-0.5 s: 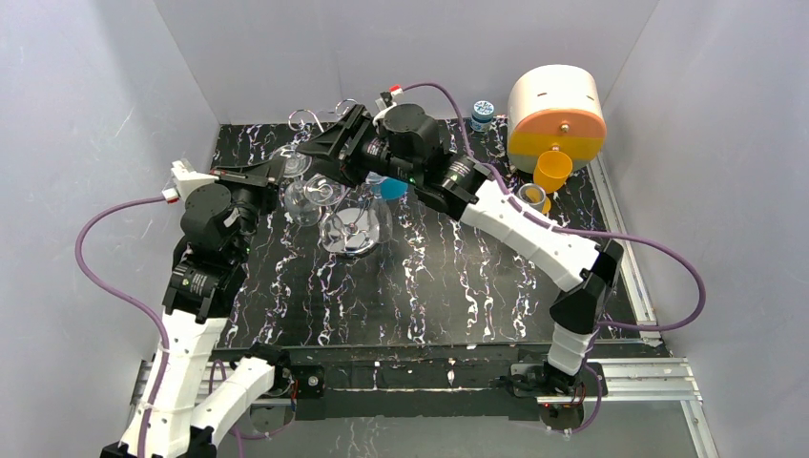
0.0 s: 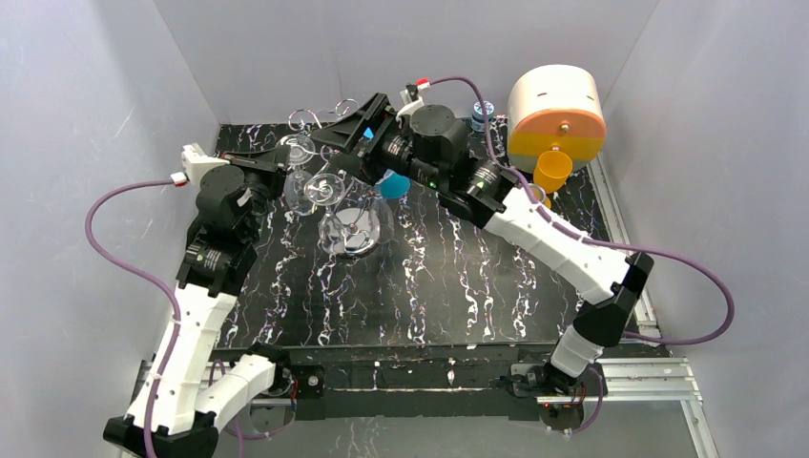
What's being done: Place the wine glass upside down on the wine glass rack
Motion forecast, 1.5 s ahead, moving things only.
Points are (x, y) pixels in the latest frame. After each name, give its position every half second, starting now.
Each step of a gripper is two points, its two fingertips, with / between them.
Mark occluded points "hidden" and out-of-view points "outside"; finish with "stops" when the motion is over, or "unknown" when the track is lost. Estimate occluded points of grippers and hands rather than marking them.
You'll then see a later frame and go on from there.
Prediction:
clear wine glass: (298, 178) (296, 174) (280, 171) (276, 173)
robot's left gripper: (285, 147)/(285, 146) (287, 140)/(288, 139) (264, 135)/(264, 134) (263, 148)/(263, 147)
robot's right gripper: (314, 134)/(331, 157) (351, 119)/(367, 135) (343, 134)/(359, 148) (345, 139)/(362, 152)

